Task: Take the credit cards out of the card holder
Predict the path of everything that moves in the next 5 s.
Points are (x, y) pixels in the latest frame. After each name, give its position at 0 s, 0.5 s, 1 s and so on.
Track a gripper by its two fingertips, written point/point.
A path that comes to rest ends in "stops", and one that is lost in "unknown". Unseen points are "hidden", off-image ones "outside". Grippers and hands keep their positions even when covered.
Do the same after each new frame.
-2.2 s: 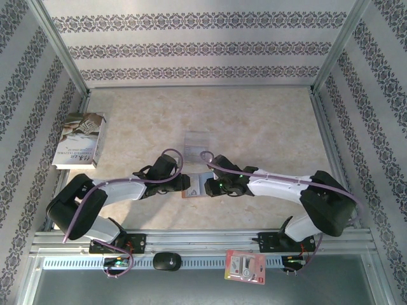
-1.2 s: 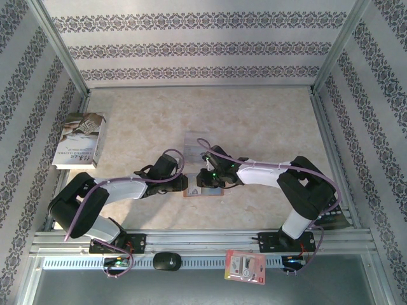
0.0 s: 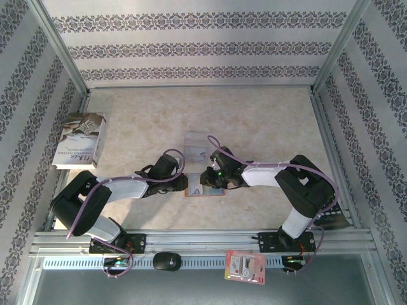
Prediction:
white credit card: (196, 184) (196, 184) (202, 184) (206, 183) (210, 183) stops
robot's left gripper: (185, 184)/(187, 184) (185, 184)/(187, 184) (185, 184)/(187, 184) (186, 183)/(187, 183) (187, 183)/(189, 183) (187, 183)/(189, 183) (187, 183)/(190, 183) (182, 181)/(190, 182) (196, 185)/(198, 185) (202, 182)/(203, 182) (202, 184)/(202, 184)
robot's right gripper: (200, 183)/(203, 184) (203, 183)/(203, 183) (209, 182)/(209, 182) (214, 180)/(214, 180) (216, 180)/(216, 180) (210, 181)/(213, 181) (209, 184)/(216, 184) stops

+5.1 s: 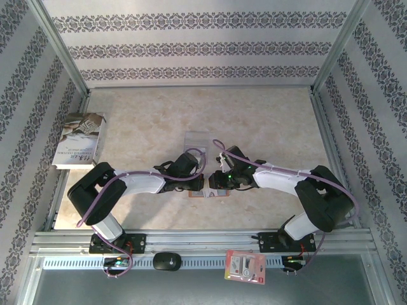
white credit card: (211, 186) (213, 185) (212, 185) (212, 184) (205, 158) (200, 142) (198, 144) (197, 146) (196, 149) stops
robot's left gripper: (202, 184)/(202, 184) (204, 184)/(204, 184) (204, 184)/(204, 184) (203, 184)/(205, 184) (179, 172)/(193, 172) (164, 174)/(183, 172) (159, 177)/(178, 175) (158, 180)/(177, 177) (158, 180)/(177, 178) (158, 180)/(177, 178) (153, 178)/(172, 174)
robot's right gripper: (210, 185)/(216, 185) (212, 184)/(218, 184) (214, 184)/(219, 185) (212, 184)/(212, 184) (211, 170)/(211, 170) (199, 144)/(199, 144) (197, 147)/(197, 146) (196, 149)/(196, 149) (197, 151)/(197, 151) (193, 148)/(195, 142) (187, 148)/(193, 143)

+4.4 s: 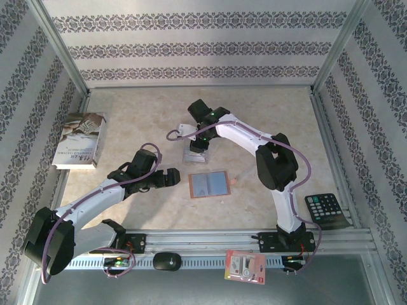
robot's left gripper: (158, 180)/(177, 177) (154, 177)/(174, 174) (150, 183)/(169, 179) (150, 184)/(169, 180) (159, 184)/(173, 181) (180, 184)/(187, 184) (187, 185)/(190, 185) (192, 184)/(193, 184) (192, 184)/(194, 184) (190, 185)/(195, 186) (209, 182)/(214, 183)
robot's right gripper: (194, 149)/(195, 144) (187, 137)/(192, 131) (191, 189)/(198, 184) (196, 192)/(201, 188) (196, 189)/(196, 189) (196, 188)/(196, 188) (196, 189)/(196, 189) (205, 187)/(206, 186) (222, 183)/(230, 183) (220, 173)/(226, 172) (228, 174)/(231, 174)

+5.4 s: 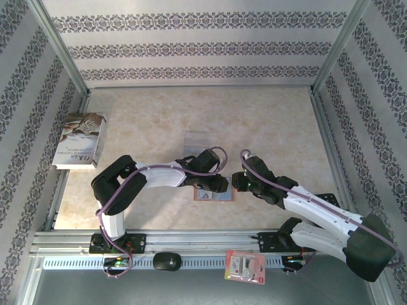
robot's left gripper: (220, 187)/(226, 188) (205, 182)/(212, 184) (192, 187)/(199, 188) (193, 187)/(198, 188) (193, 185)/(200, 186) (193, 183)/(200, 184) (193, 183)/(200, 184) (194, 186)/(199, 187) stops
robot's right gripper: (234, 179)/(239, 179) (220, 182)/(223, 181) (213, 188)/(214, 187) (228, 200)/(228, 200) (219, 180)/(221, 180) (221, 195)/(222, 195) (210, 181)/(214, 180) (210, 186)/(213, 186) (211, 186)/(214, 186) stops

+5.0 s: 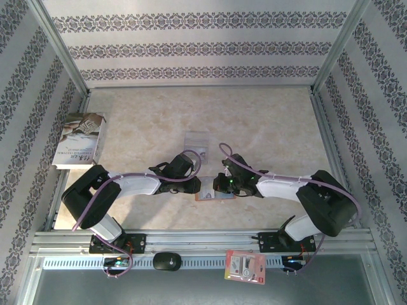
white credit card: (207, 188) (210, 188) (212, 187) (219, 179) (209, 151) (201, 144) (199, 145) (197, 147) (196, 150) stops
robot's left gripper: (196, 187)/(199, 187) (196, 187)/(199, 187) (196, 187)/(199, 187) (195, 186)/(198, 186) (180, 168)/(194, 169) (161, 176)/(180, 175) (156, 177)/(176, 175) (156, 179)/(175, 176) (156, 179)/(175, 176) (156, 178)/(174, 175) (157, 181)/(175, 178)
robot's right gripper: (214, 186)/(214, 186) (214, 187)/(219, 188) (214, 187)/(215, 187) (226, 184)/(226, 184) (215, 152)/(215, 152) (199, 143)/(199, 143) (198, 146)/(198, 146) (197, 147)/(197, 147) (194, 150)/(195, 145) (187, 132)/(193, 126) (199, 184)/(206, 178)

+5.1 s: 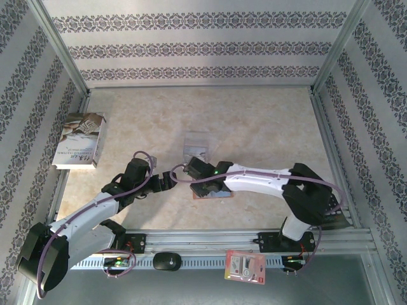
robot's left gripper: (157, 182)/(175, 178) (157, 183)/(175, 179) (158, 183)/(175, 179) (169, 185)/(180, 183) (185, 183)/(189, 183) (190, 182)/(193, 182) (190, 183)/(192, 183) (189, 184)/(193, 184) (191, 183)/(195, 183) (167, 182)/(175, 181) (166, 185)/(174, 184)
robot's right gripper: (198, 187)/(205, 181) (196, 193)/(203, 186) (196, 189)/(196, 189) (195, 184)/(195, 184) (195, 186)/(195, 186) (196, 186)/(196, 186) (207, 184)/(207, 184) (224, 186)/(232, 186) (222, 185)/(229, 185) (194, 187)/(200, 183) (195, 189)/(197, 187)

